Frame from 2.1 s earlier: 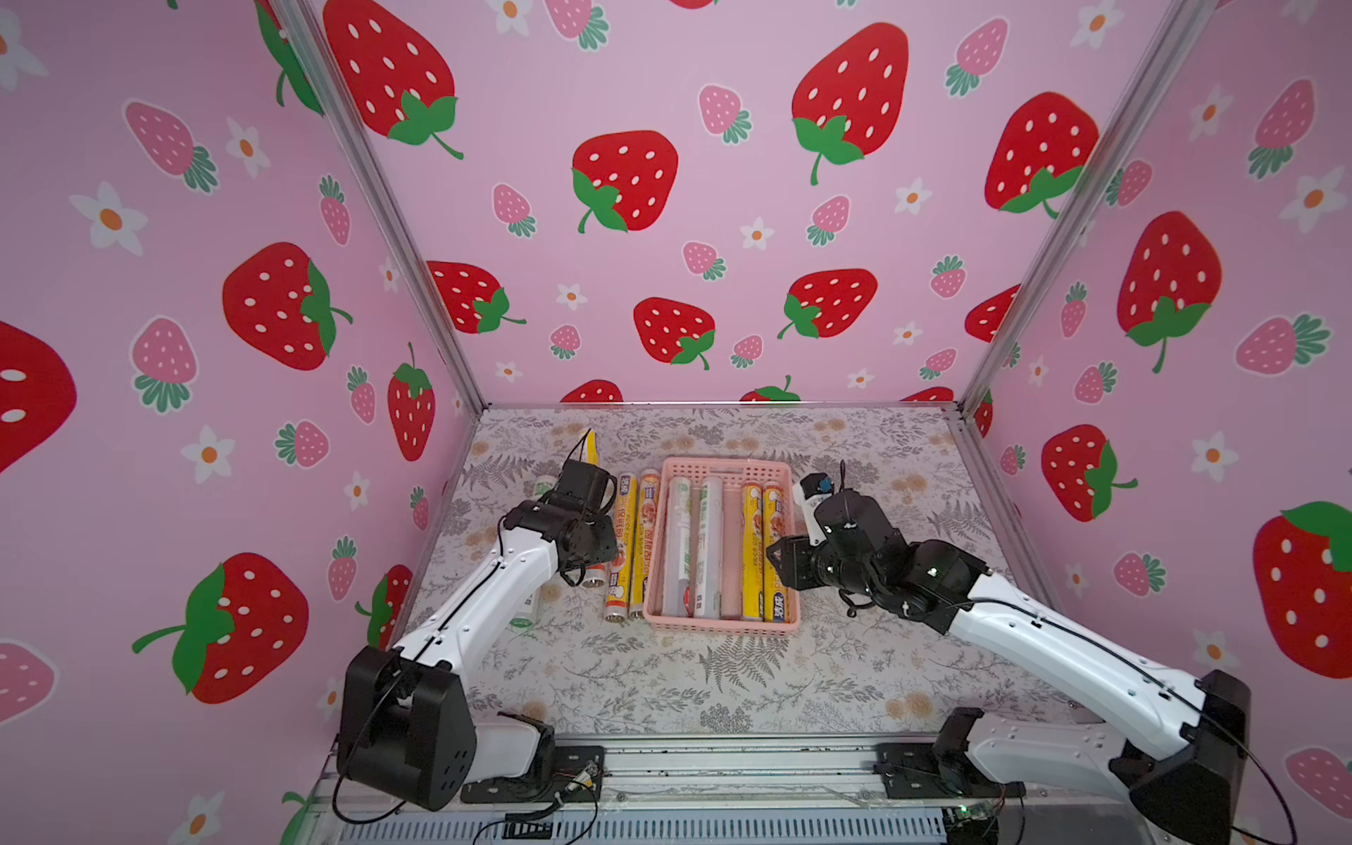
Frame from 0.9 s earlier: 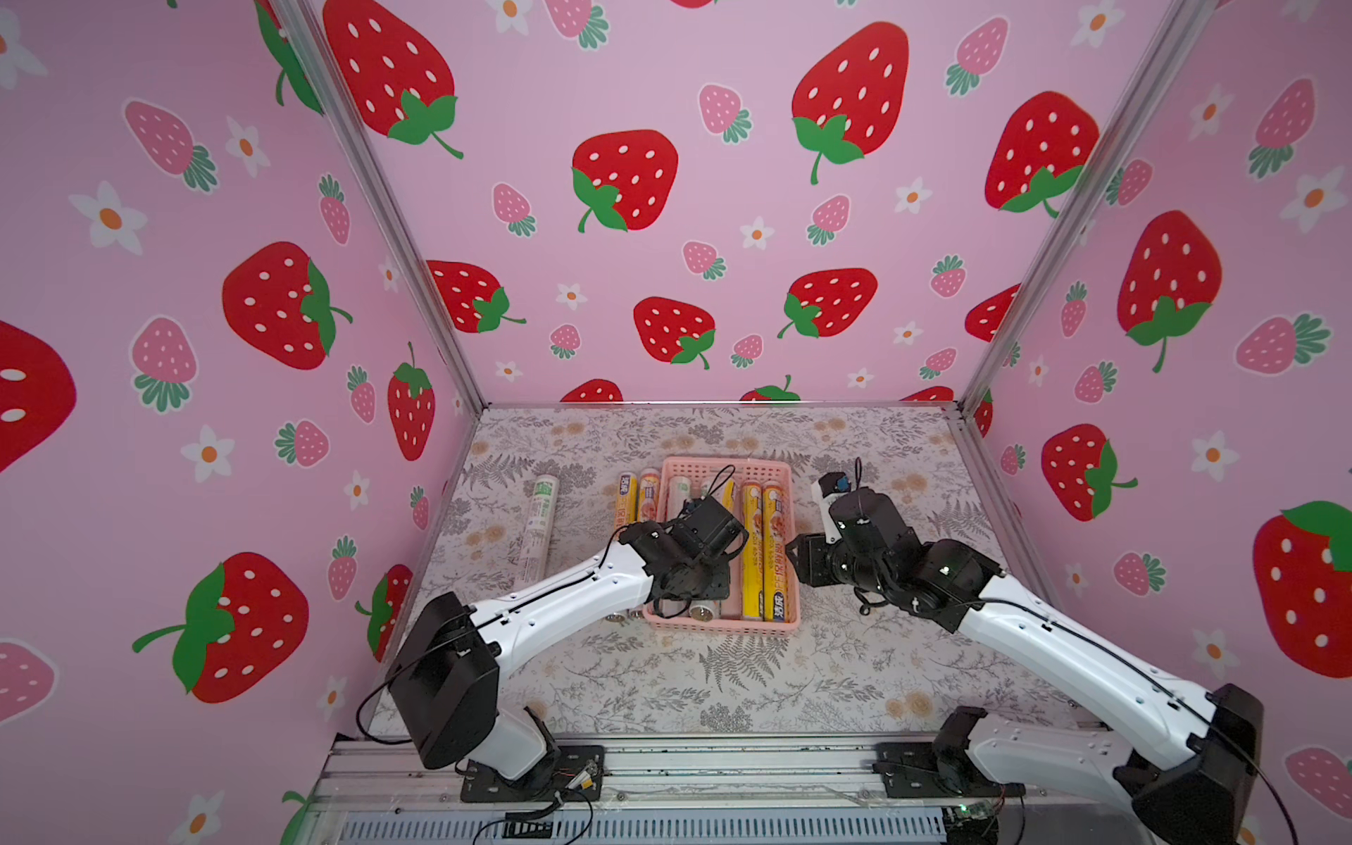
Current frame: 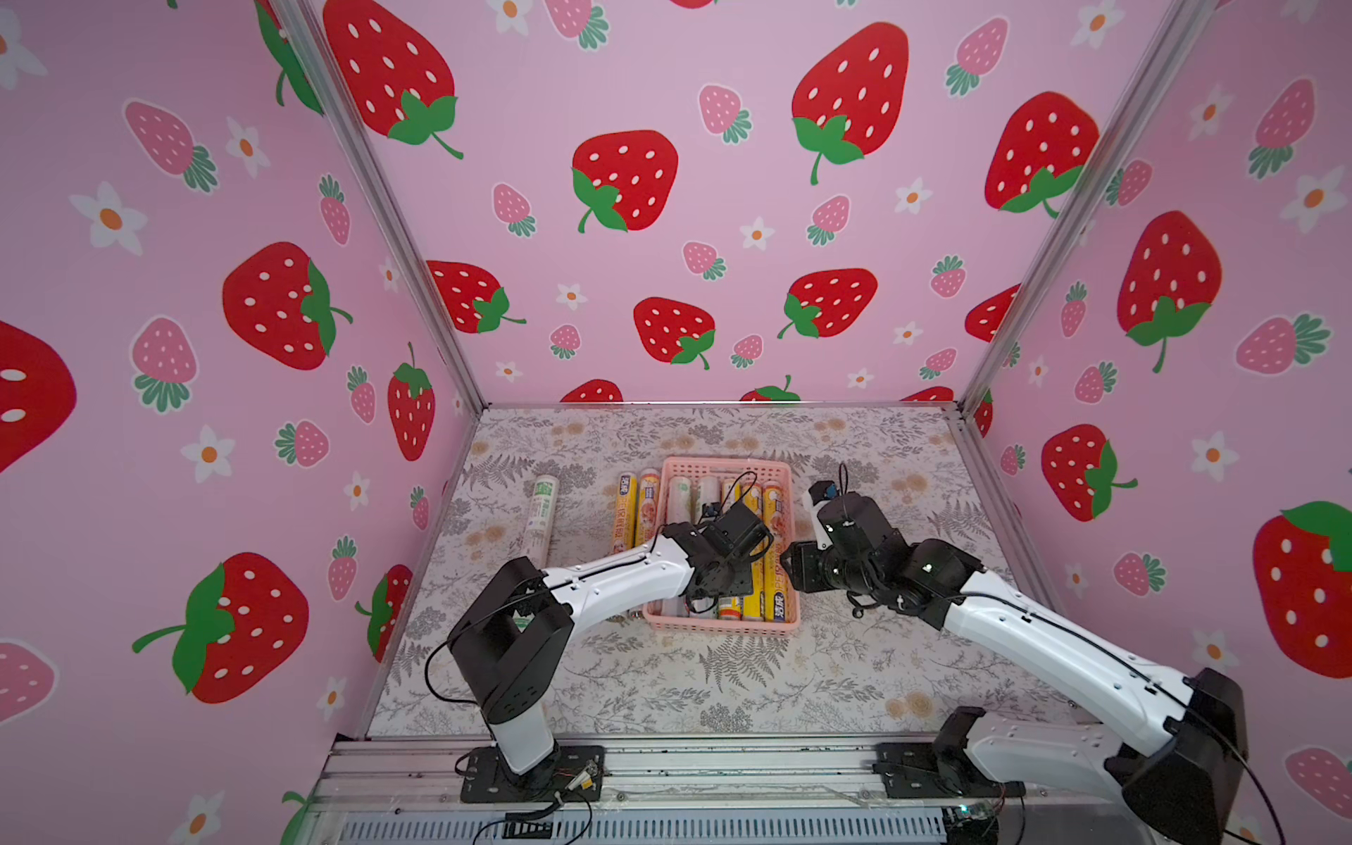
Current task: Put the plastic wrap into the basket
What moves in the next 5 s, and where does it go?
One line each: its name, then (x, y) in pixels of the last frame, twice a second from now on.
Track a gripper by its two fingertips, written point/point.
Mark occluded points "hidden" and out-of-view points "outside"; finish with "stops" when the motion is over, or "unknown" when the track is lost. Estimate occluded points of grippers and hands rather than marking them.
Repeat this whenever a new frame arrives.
white and green plastic wrap roll: (534, 549) (534, 549) (534, 549) (534, 549) (535, 549) (539, 549) (542, 551) (543, 553) (555, 544) (636, 525) (711, 524)
robot's left gripper: (712, 583)/(744, 580) (695, 558)/(740, 555) (571, 562)/(618, 548) (513, 575)/(559, 550) (499, 583)/(541, 557) (521, 589)/(559, 563) (537, 596)/(571, 577) (543, 598)/(569, 585) (553, 596)/(580, 584) (629, 572)/(658, 566) (700, 569)/(729, 567)
robot's right gripper: (781, 560)/(806, 557) (776, 562)/(802, 559) (764, 557)/(790, 553) (756, 553)/(784, 550) (759, 553)/(788, 551) (762, 557)/(791, 555) (768, 559)/(797, 556) (779, 554)/(808, 552) (782, 550)/(811, 548) (795, 528)/(825, 528) (801, 532)/(831, 531)

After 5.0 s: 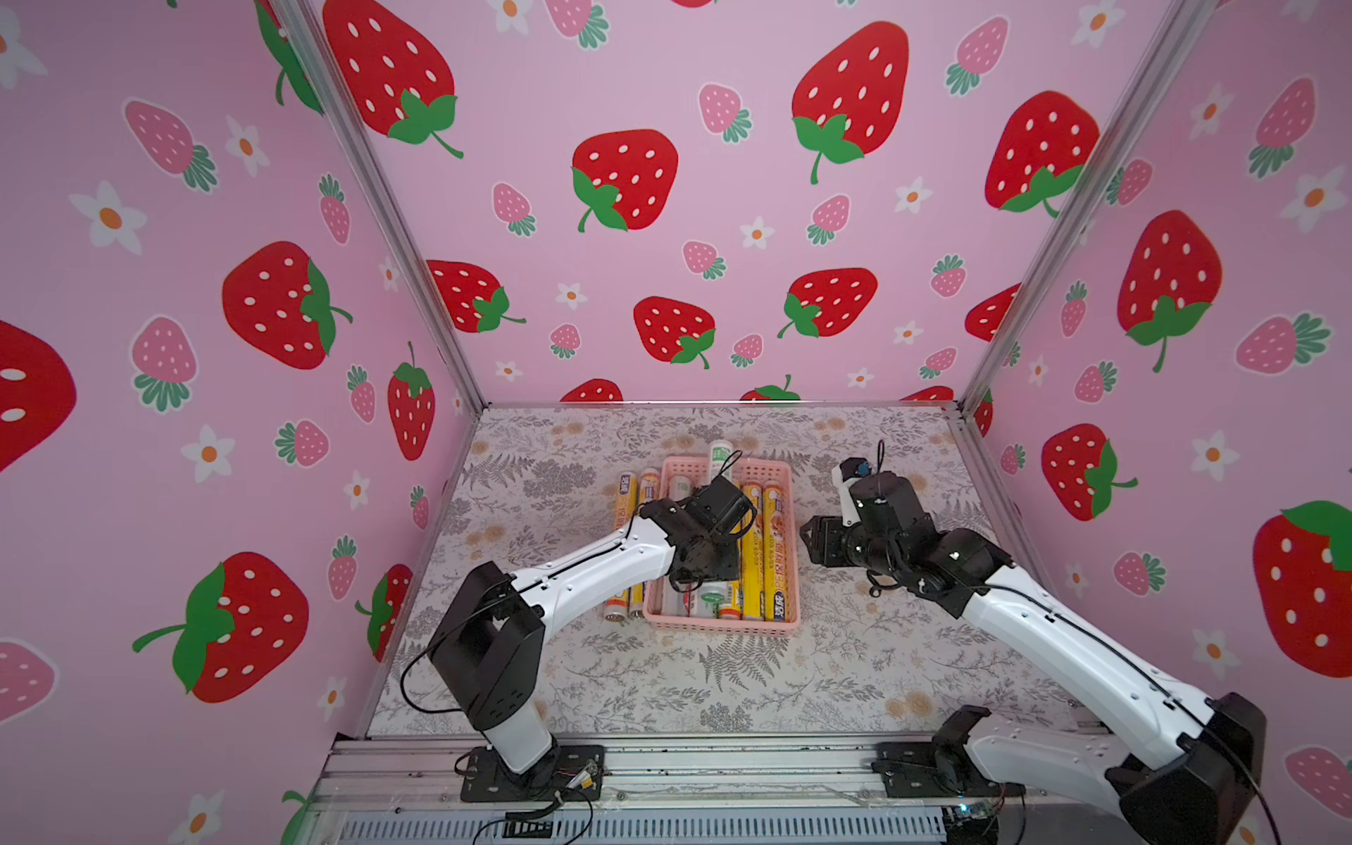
white and green plastic wrap roll: (716, 524) (734, 533) (752, 543) (763, 545) stops
yellow wrap roll with orange end: (621, 545) (621, 545) (621, 545) (621, 545) (621, 545) (621, 545) (621, 545) (617, 545) (594, 545) (579, 543) (623, 505)
robot's left gripper: (704, 569)/(733, 567) (728, 585)/(757, 585) (737, 593)/(766, 593) (749, 590)/(781, 590) (751, 568)/(794, 570) (620, 551)/(662, 543) (592, 558)/(626, 548) (594, 566)/(625, 557) (584, 572)/(610, 564) (577, 568)/(599, 560) (617, 533)/(643, 527)
robot's right gripper: (801, 532)/(832, 532) (802, 533)/(833, 533) (803, 535)/(833, 535) (802, 536)/(832, 536) (801, 537)/(832, 537) (779, 538)/(812, 535) (757, 542)/(790, 537) (770, 545)/(803, 540) (769, 535)/(802, 530) (768, 531)/(802, 526) (773, 514)/(807, 511)

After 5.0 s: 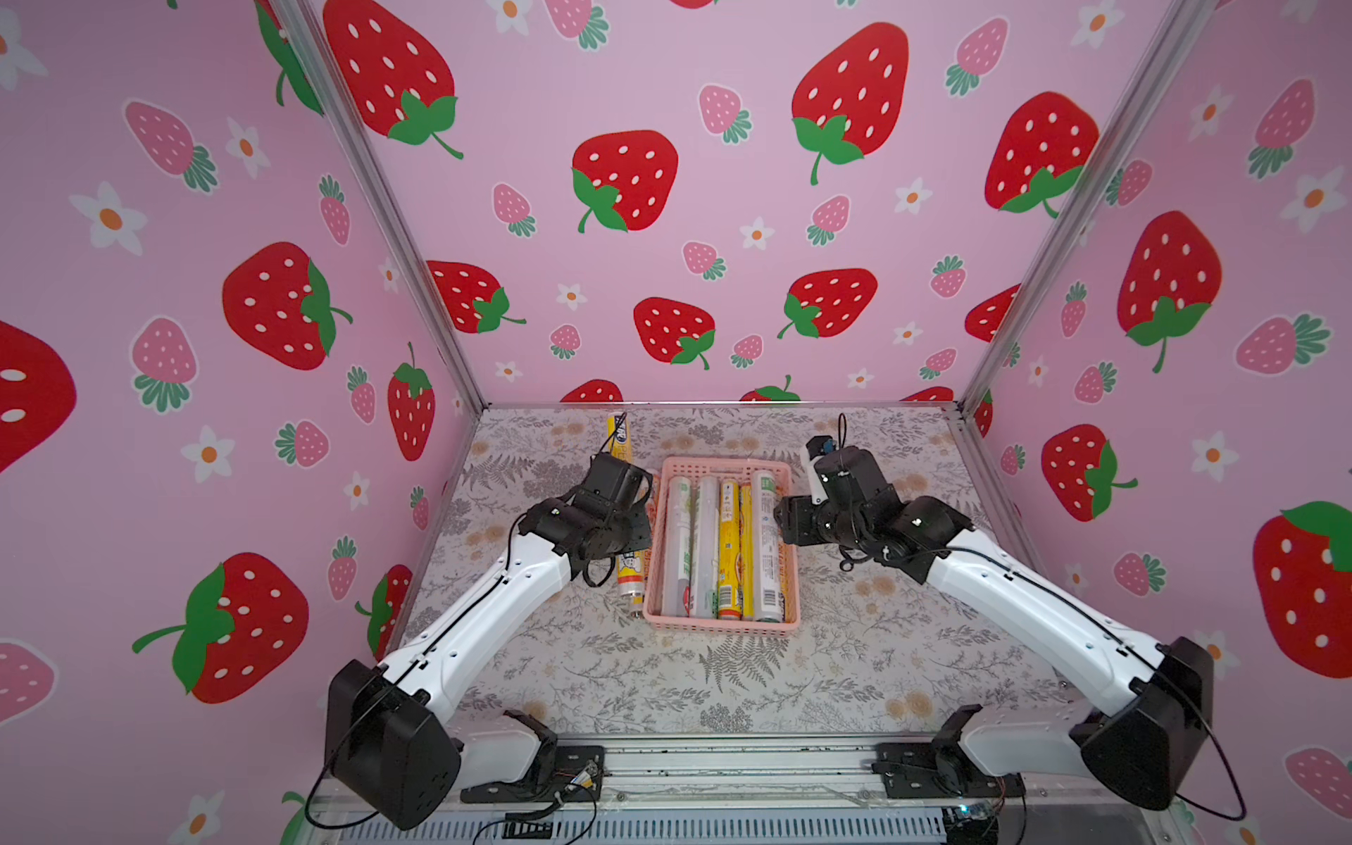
yellow wrap roll with orange end: (623, 505) (679, 518) (717, 530) (727, 539) (732, 543) stops
robot's left gripper: (617, 533)/(643, 527) (690, 544)/(715, 543) (711, 561)/(735, 561) (714, 569)/(742, 570) (722, 567)/(756, 568) (731, 562)/(767, 562) (690, 537)/(728, 534) (603, 549)/(639, 536) (617, 562)/(649, 551) (610, 563)/(642, 553) (603, 569)/(629, 562)
robot's right gripper: (773, 514)/(807, 511) (780, 525)/(813, 522) (780, 526)/(813, 523) (779, 531)/(812, 529) (781, 529)/(814, 526) (783, 527)/(816, 525) (776, 534)/(808, 532) stops

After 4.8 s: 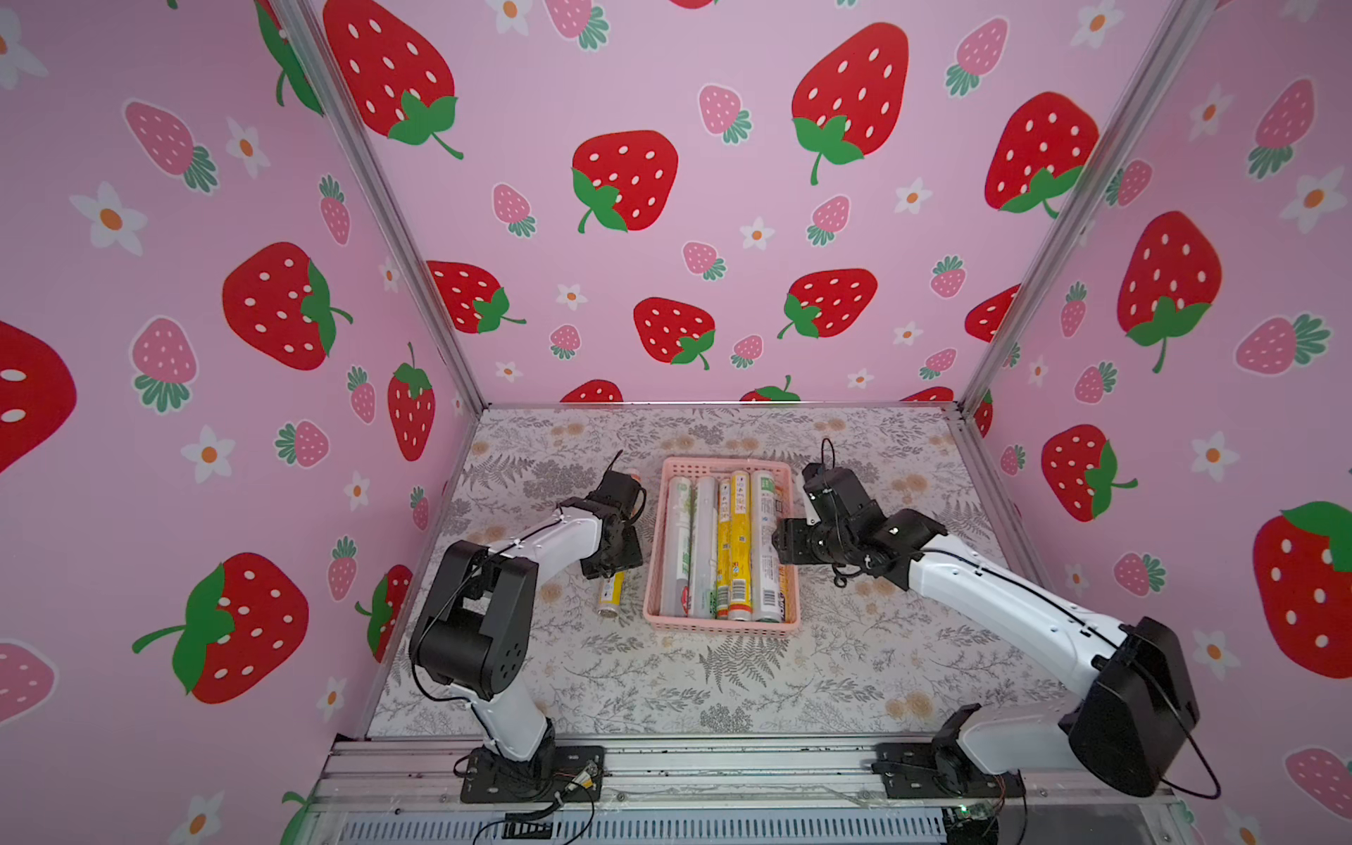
yellow and pink plastic wrap roll: (623, 543) (617, 547) (611, 542) (664, 535) (704, 531) (709, 539) stops
robot's left gripper: (603, 567)/(631, 560) (601, 577)/(624, 570) (598, 562)/(621, 555) (658, 540)/(681, 537) (692, 556)/(716, 555) (698, 565)/(721, 564) (697, 569)/(732, 568) (677, 542)/(723, 542) (578, 523)/(636, 521) (503, 537)/(560, 521) (507, 548)/(560, 534)
robot's right gripper: (773, 540)/(805, 539) (771, 535)/(804, 534) (774, 529)/(807, 529) (772, 525)/(804, 524) (775, 528)/(808, 528) (776, 529)/(808, 529) (775, 530)/(807, 530) (776, 529)/(808, 528) (816, 521)/(872, 519) (891, 530)/(950, 538) (906, 521)/(961, 533)

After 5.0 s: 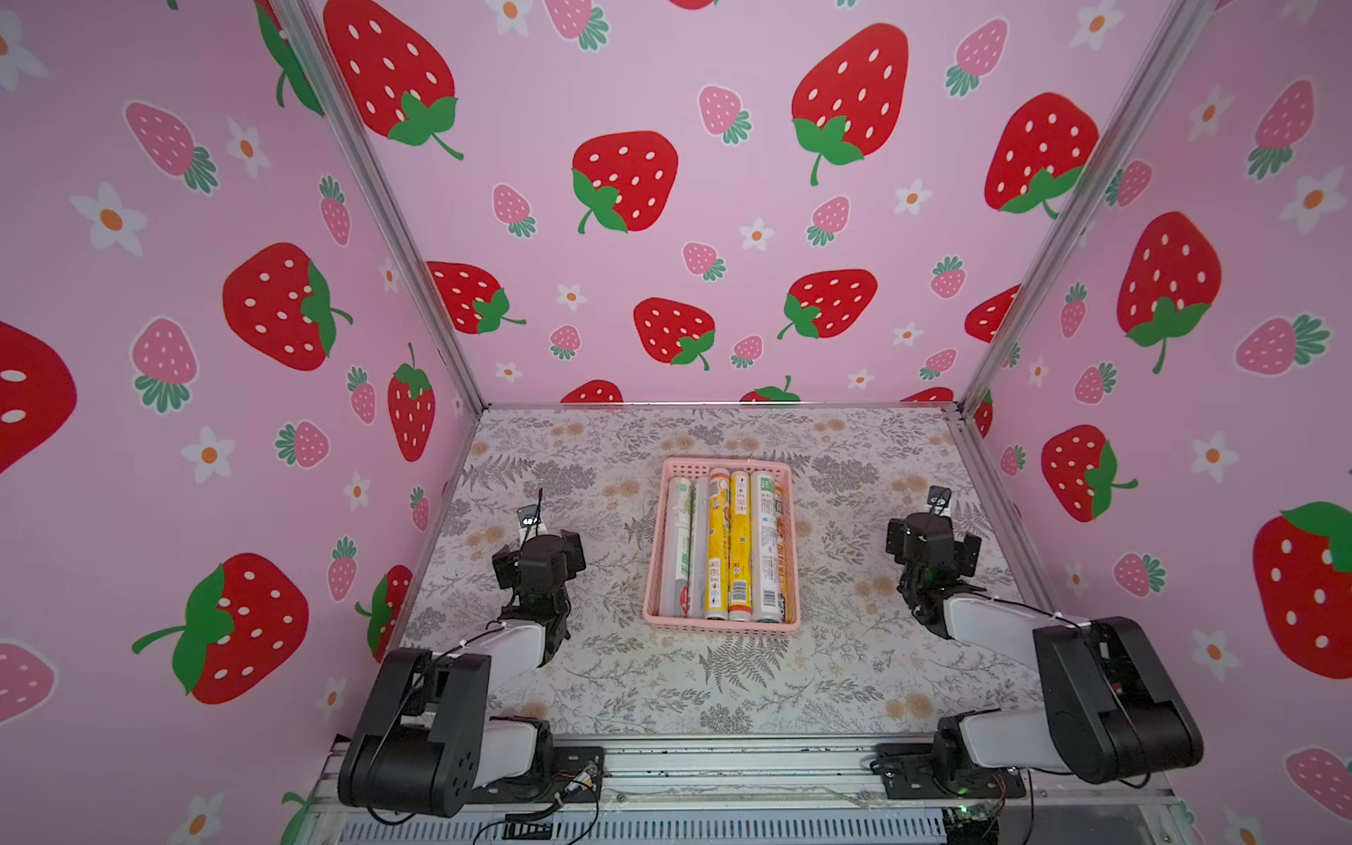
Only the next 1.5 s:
robot's right gripper: (907, 521)/(962, 534) (898, 517)/(950, 530) (884, 515)/(933, 525) (884, 515)/(933, 525)

